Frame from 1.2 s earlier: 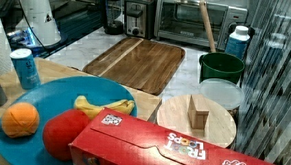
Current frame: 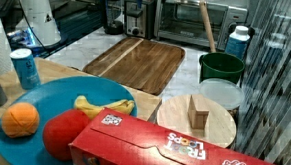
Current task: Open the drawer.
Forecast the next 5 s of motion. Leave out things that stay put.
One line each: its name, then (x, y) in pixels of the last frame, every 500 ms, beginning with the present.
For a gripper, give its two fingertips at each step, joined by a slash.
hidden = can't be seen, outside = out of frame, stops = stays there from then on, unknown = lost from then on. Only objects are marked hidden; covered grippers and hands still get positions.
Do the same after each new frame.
wooden drawer with black handle: (76, 103) (76, 103) (76, 103) (76, 103) (76, 103) (76, 103) (76, 103) (76, 103) (76, 103) (78, 101) (82, 99)
black robot gripper: (116, 5)/(139, 8) (111, 20)/(133, 18) (105, 34)/(127, 28) (102, 48)/(123, 40) (103, 63)/(120, 53) (96, 71)/(114, 60) (94, 79)/(112, 69) (98, 86)/(115, 77) (99, 88)/(117, 79) (104, 87)/(122, 79) (110, 85)/(129, 78)

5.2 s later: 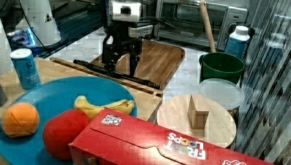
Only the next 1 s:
wooden drawer with black handle: (83, 98) (104, 81) (117, 71)
black robot gripper: (113, 83)/(131, 77) (128, 69)/(142, 64) (138, 60)/(148, 57)

